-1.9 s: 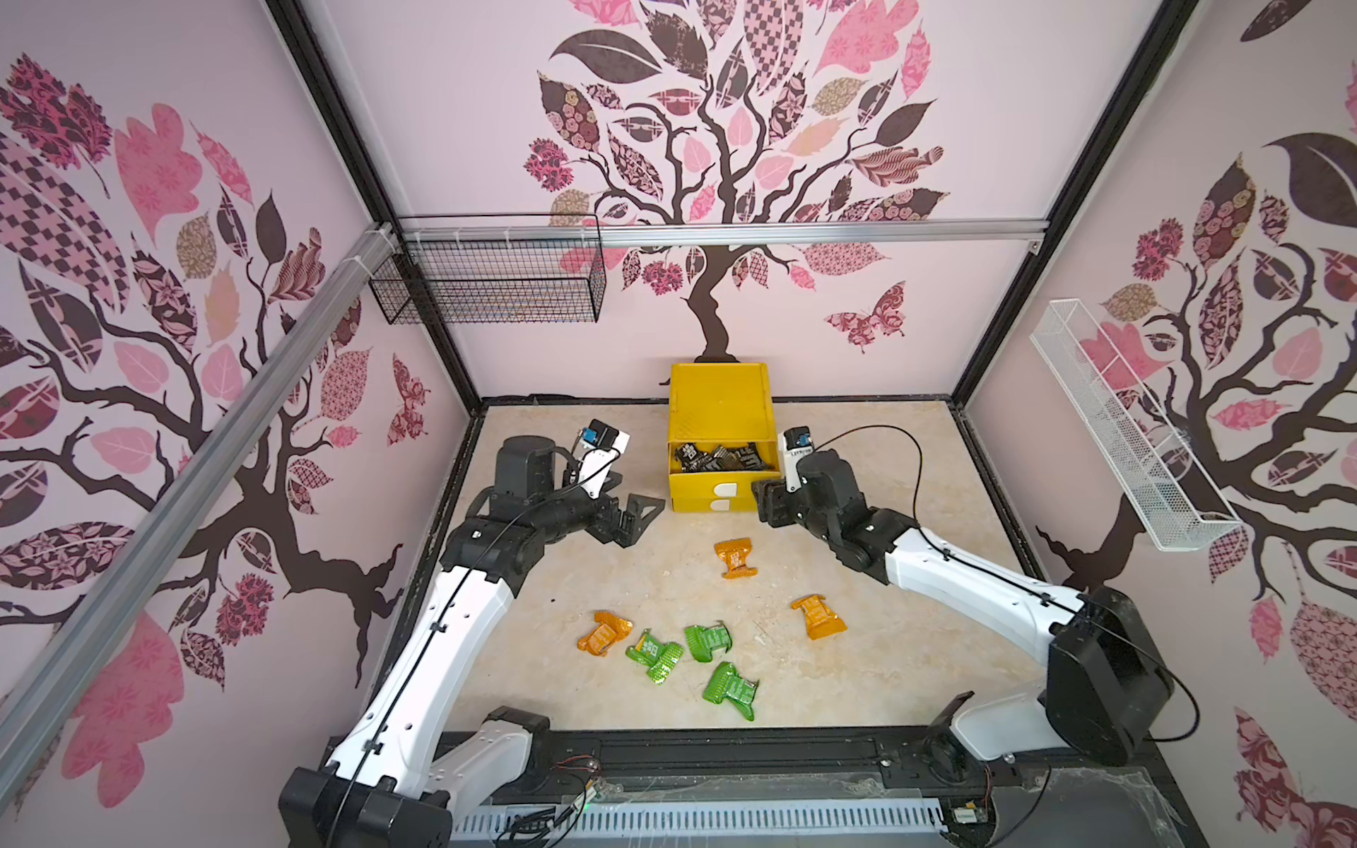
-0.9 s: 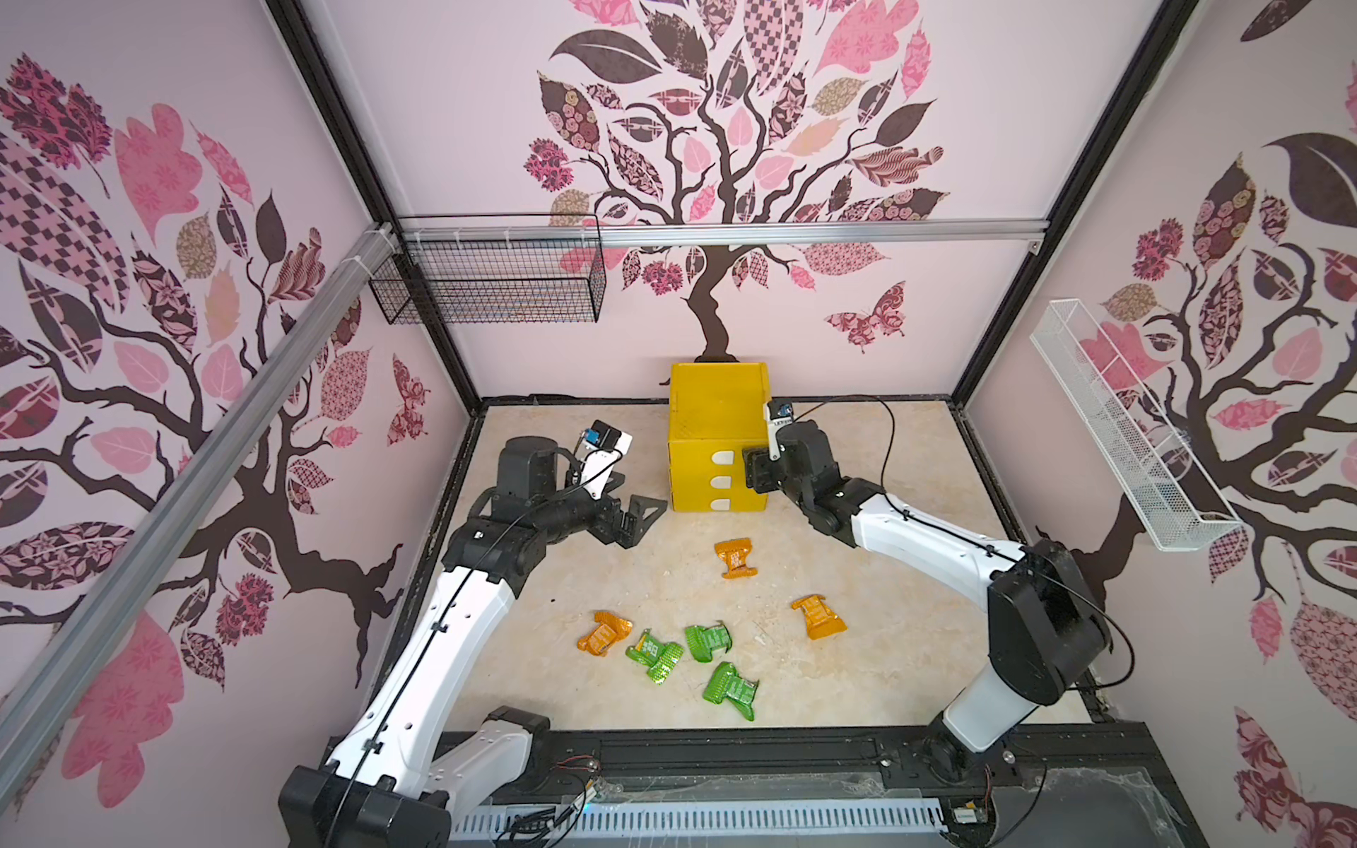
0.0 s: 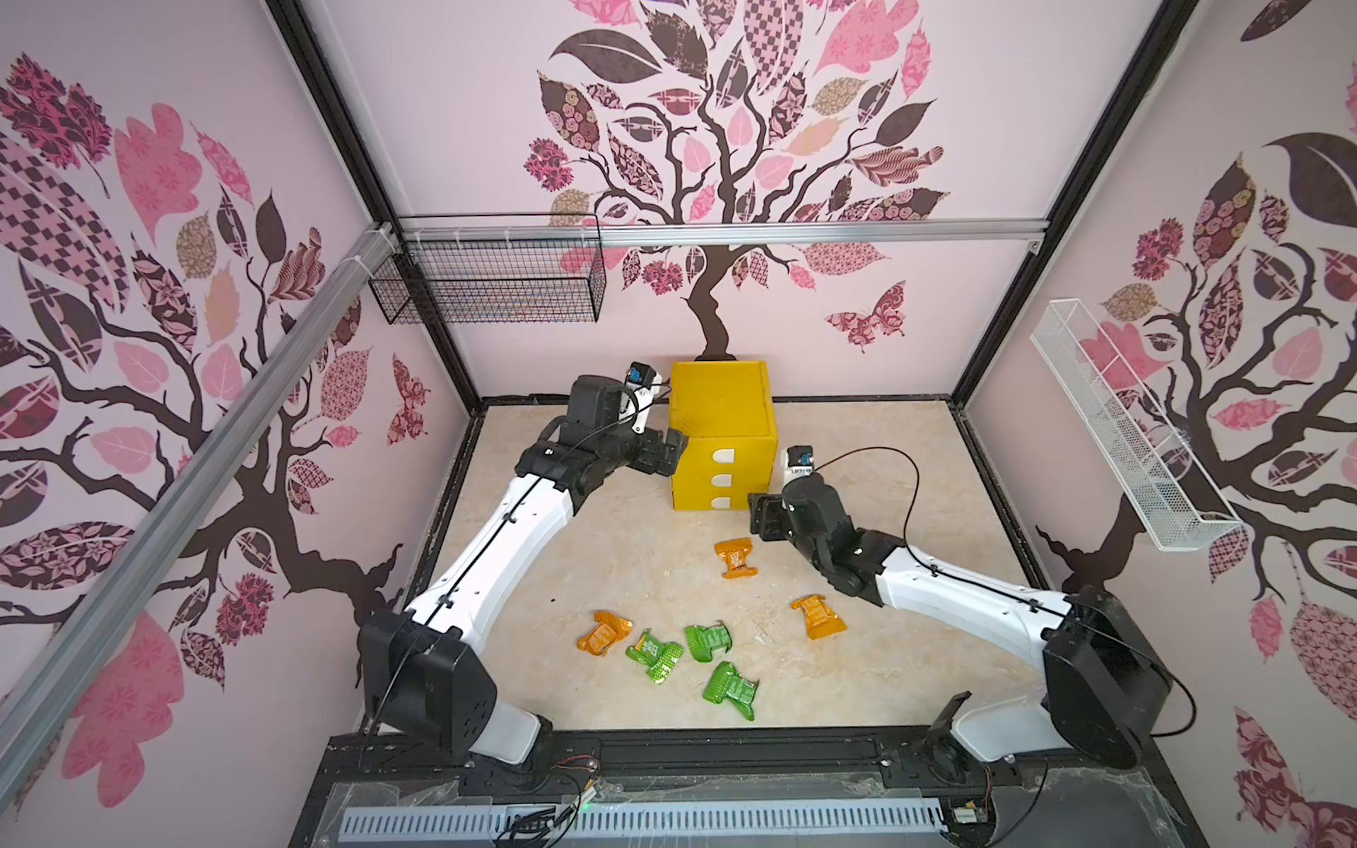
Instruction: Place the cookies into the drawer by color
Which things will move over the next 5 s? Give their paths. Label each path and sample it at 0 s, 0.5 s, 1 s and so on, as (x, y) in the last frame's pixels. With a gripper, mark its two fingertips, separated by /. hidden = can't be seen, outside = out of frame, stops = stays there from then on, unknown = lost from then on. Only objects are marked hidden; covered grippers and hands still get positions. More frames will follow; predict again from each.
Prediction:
robot's right gripper: (749, 496)/(785, 494) (712, 486)/(747, 486) (703, 475)/(738, 475) (707, 472)/(736, 471) (714, 473)/(732, 472) (742, 485)/(759, 491) (725, 479)/(744, 498) (725, 485)/(737, 508) (720, 470)/(728, 497) stops

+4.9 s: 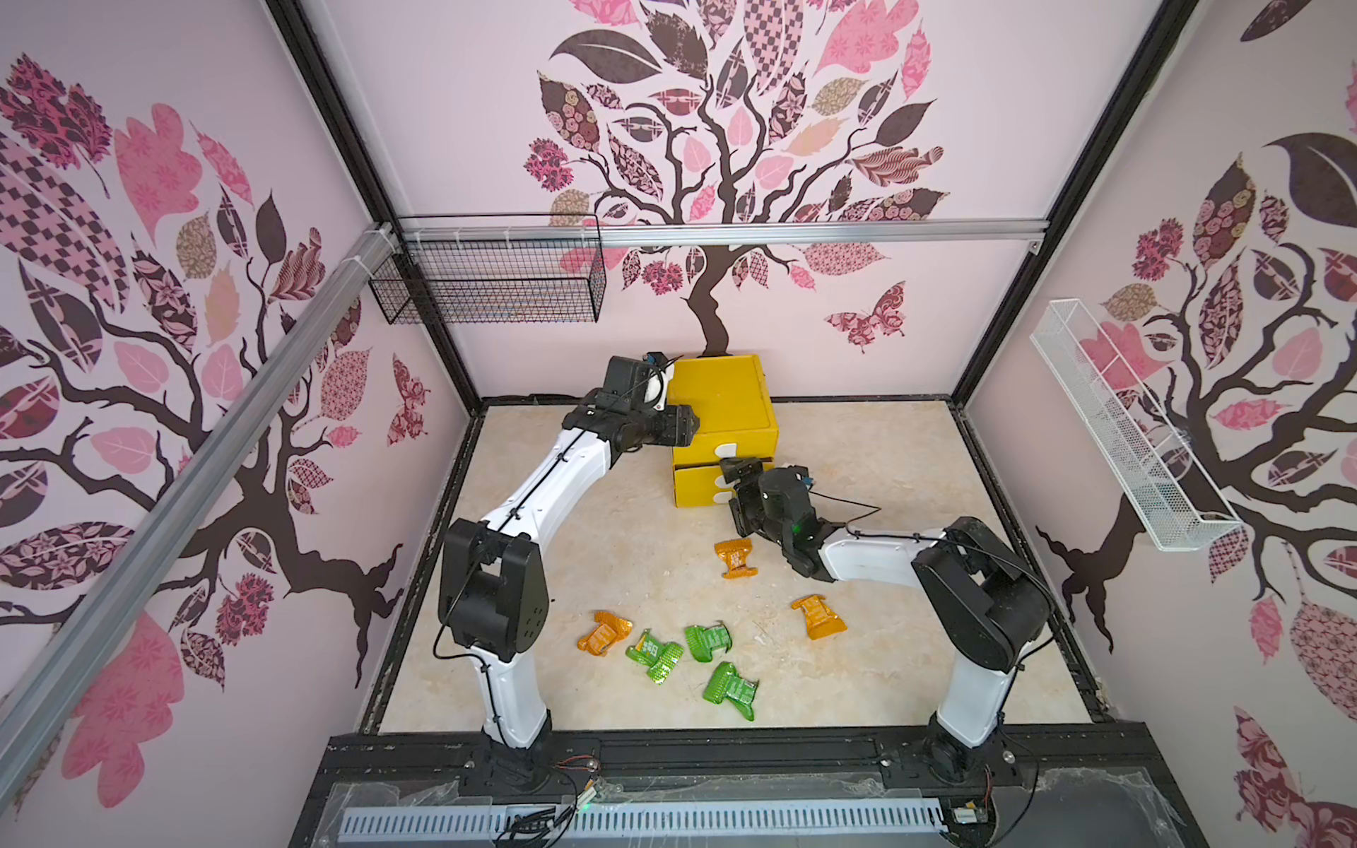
yellow middle drawer: (723, 460) (723, 460) (724, 473) (725, 485) stops
robot's left gripper: (662, 422)/(695, 424) (663, 422)/(696, 424) (663, 422)/(696, 424) (664, 422)/(696, 424) (662, 423)/(697, 425) (634, 431)/(682, 439) (602, 477)/(653, 497) (595, 505)/(642, 526) (599, 506)/(645, 526) (604, 508)/(650, 529) (610, 510)/(655, 532)
robot's right gripper: (723, 460)/(732, 497) (723, 461)/(731, 494) (724, 473)/(732, 503) (734, 499)/(746, 529) (757, 486)/(780, 511) (774, 491)/(808, 498) (741, 536)/(778, 532) (726, 553)/(762, 546) (720, 558)/(756, 550) (721, 562)/(750, 554) (734, 571)/(751, 566)

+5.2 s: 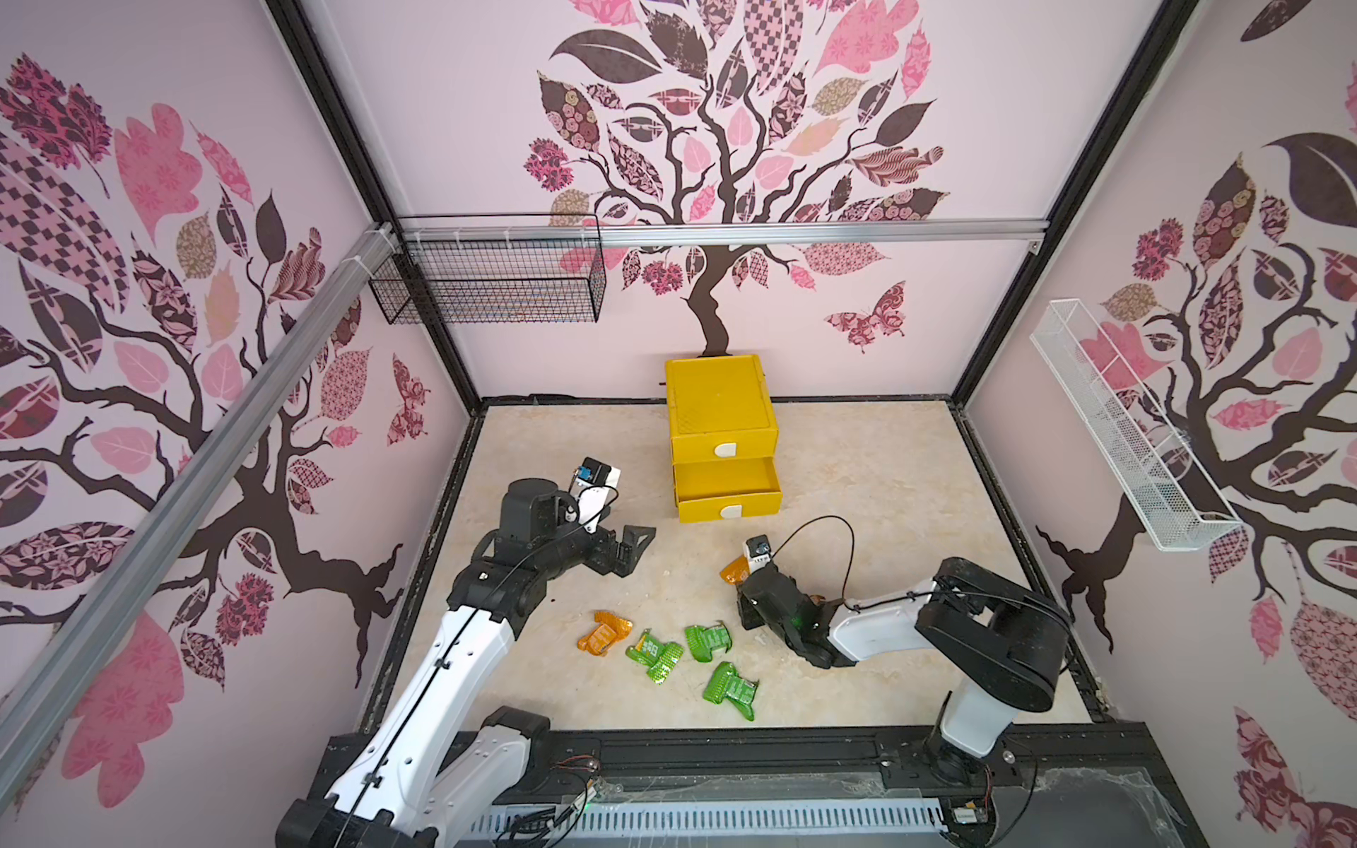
orange cookie packet: (742, 570) (761, 564) (767, 521) (757, 472) (747, 472) stops
robot's left gripper: (610, 510)/(655, 533) (608, 509)/(653, 531) (606, 510)/(651, 532) (607, 511)/(652, 533) (611, 512)/(656, 536) (614, 512)/(658, 537) (614, 512)/(659, 538) (614, 513)/(659, 539) (613, 517)/(656, 546) (604, 549)/(643, 586) (584, 601)/(618, 643)
robot's right gripper: (738, 586)/(754, 580) (756, 582)/(773, 577) (762, 541)/(780, 534) (752, 477)/(769, 472) (740, 484)/(756, 480) (741, 488)/(758, 486) (737, 493)/(763, 488) (740, 485)/(773, 479) (773, 496)/(817, 488) (820, 507)/(878, 498) (838, 535)/(896, 521)

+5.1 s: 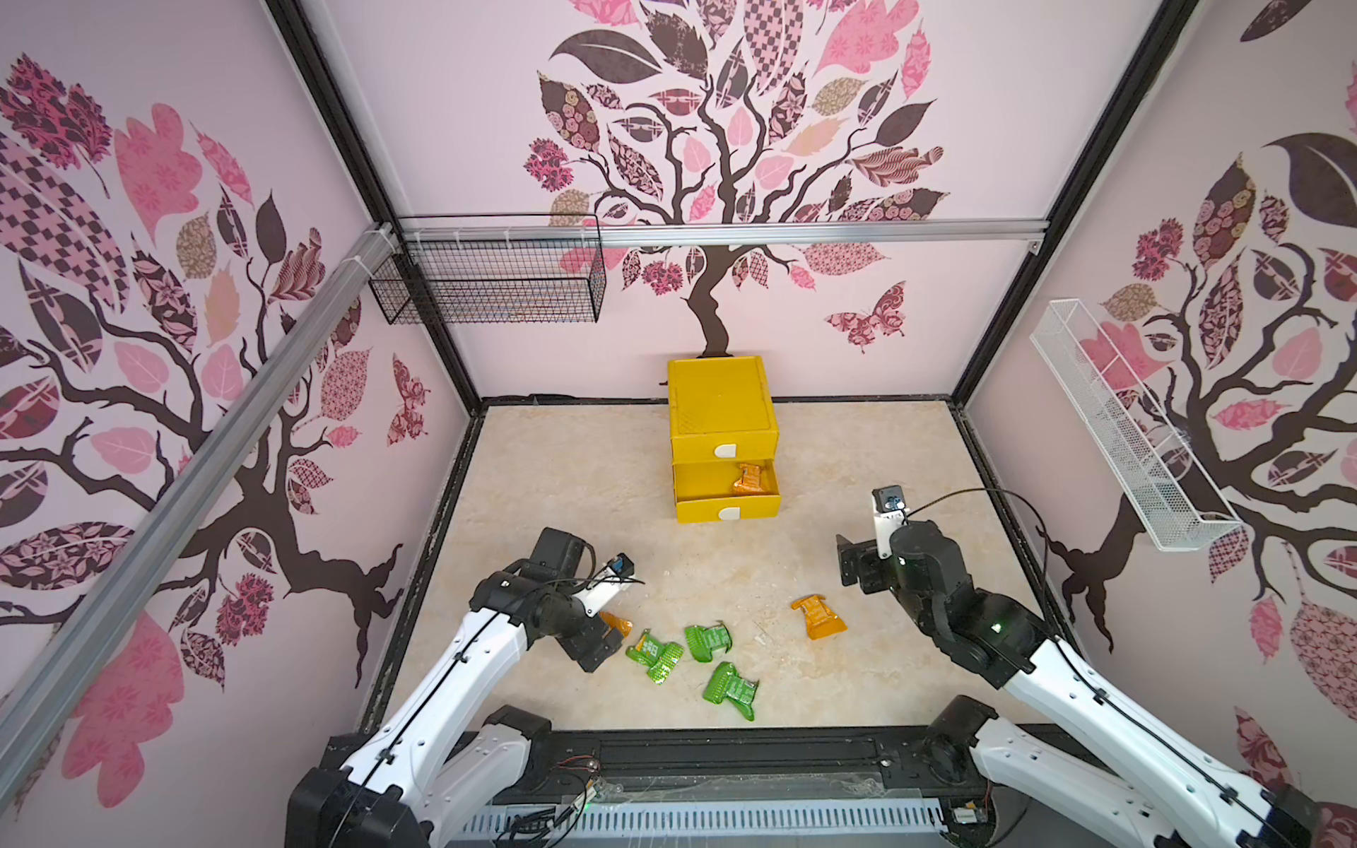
orange cookie packet: (604, 632) (604, 632) (606, 632) (604, 629) (602, 614) (618, 561) (656, 484) (696, 472) stops
robot's left gripper: (582, 607)/(616, 649) (578, 626)/(610, 663) (586, 624)/(614, 655) (585, 628)/(606, 649) (584, 624)/(599, 638) (603, 555)/(618, 569) (643, 476)/(658, 488) (695, 465)/(708, 479) (689, 454)/(714, 481) (679, 437)/(715, 473) (648, 471)/(690, 512)

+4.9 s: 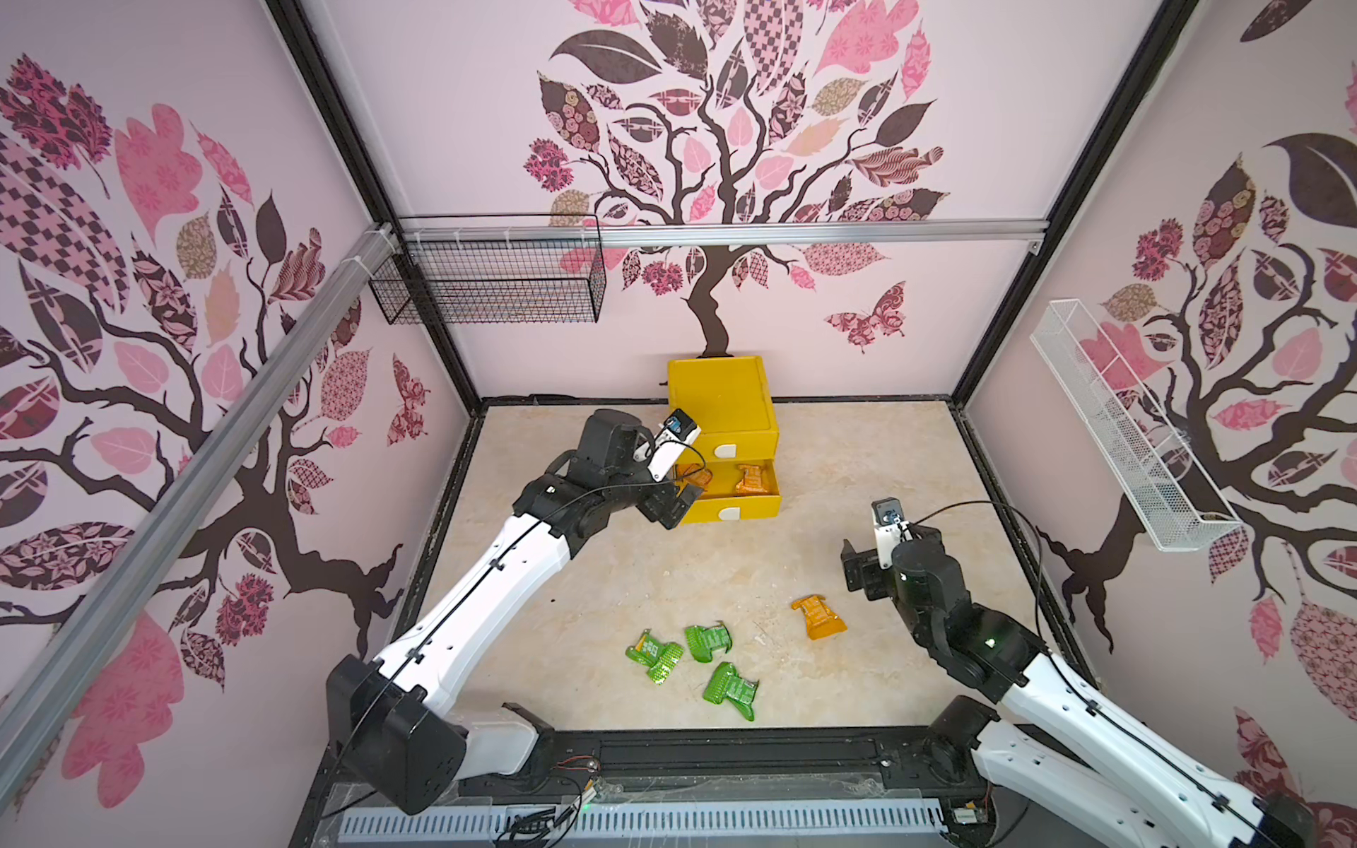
orange cookie packet: (818, 615) (818, 615) (818, 615) (818, 615) (818, 615) (818, 614) (817, 609) (796, 555) (767, 482) (742, 463) (730, 480)
robot's left gripper: (658, 452)/(700, 492) (621, 493)/(666, 526) stops
robot's right gripper: (846, 541)/(904, 525) (833, 543)/(889, 527) (817, 567)/(867, 562) (812, 602)/(854, 597) (805, 619)/(844, 613) (800, 617)/(834, 611) (802, 609)/(819, 606) (794, 561)/(812, 557) (755, 478)/(773, 474) (730, 467)/(748, 463) (721, 483)/(741, 479)

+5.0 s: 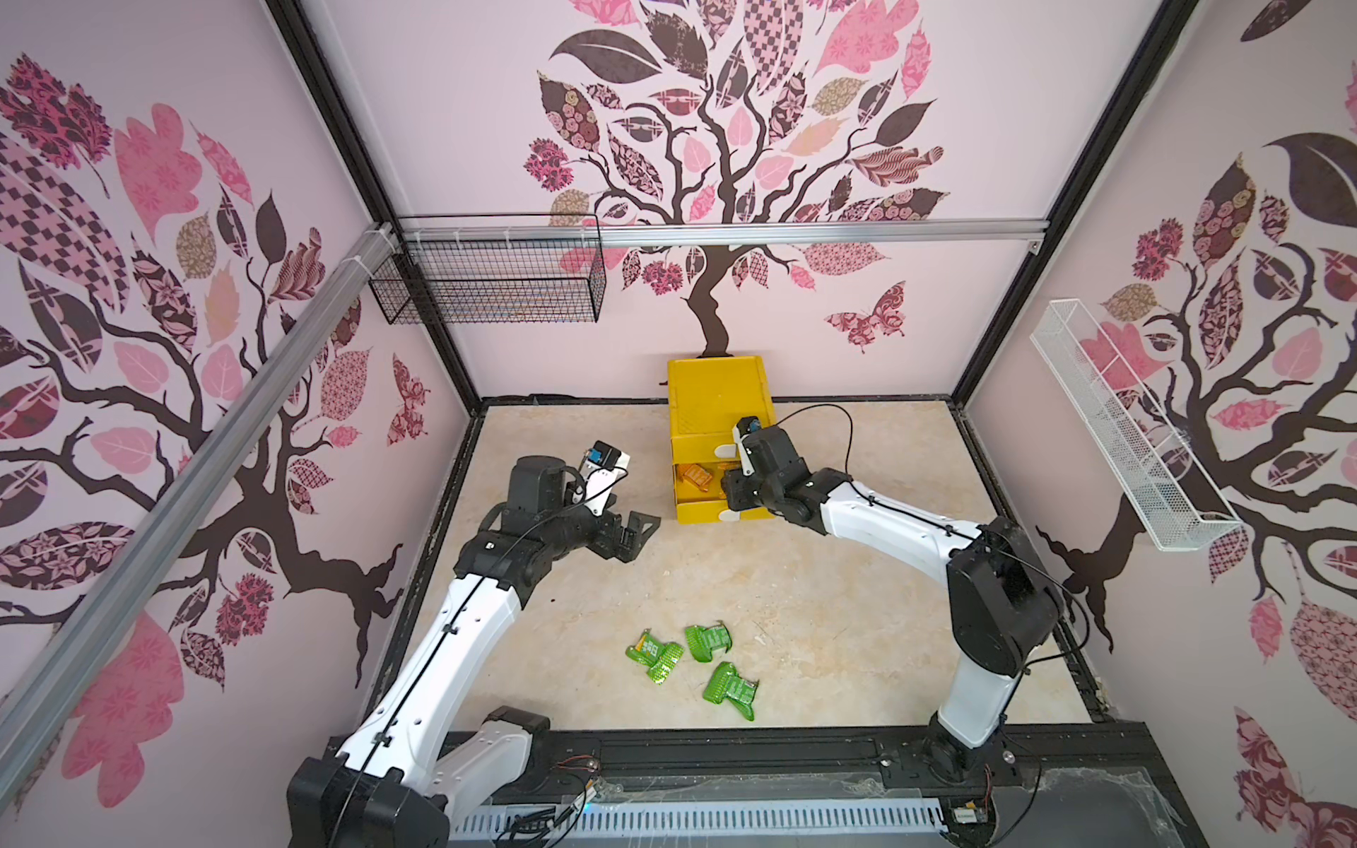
yellow middle drawer: (725, 492) (725, 492) (725, 492) (725, 492) (725, 492) (725, 489) (725, 472) (727, 454) (729, 447) stops
robot's left gripper: (616, 498)/(660, 522) (616, 499)/(660, 524) (625, 454)/(673, 480) (644, 412)/(693, 424) (655, 411)/(697, 413) (665, 415)/(693, 413) stops
robot's right gripper: (721, 483)/(741, 479) (726, 484)/(757, 478) (754, 500)/(789, 495) (767, 525)/(804, 519) (755, 519)/(788, 514) (750, 505)/(777, 502) (748, 489)/(772, 487) (749, 474)/(774, 473) (756, 463)/(786, 462) (768, 456)/(802, 451) (776, 458)/(809, 449)

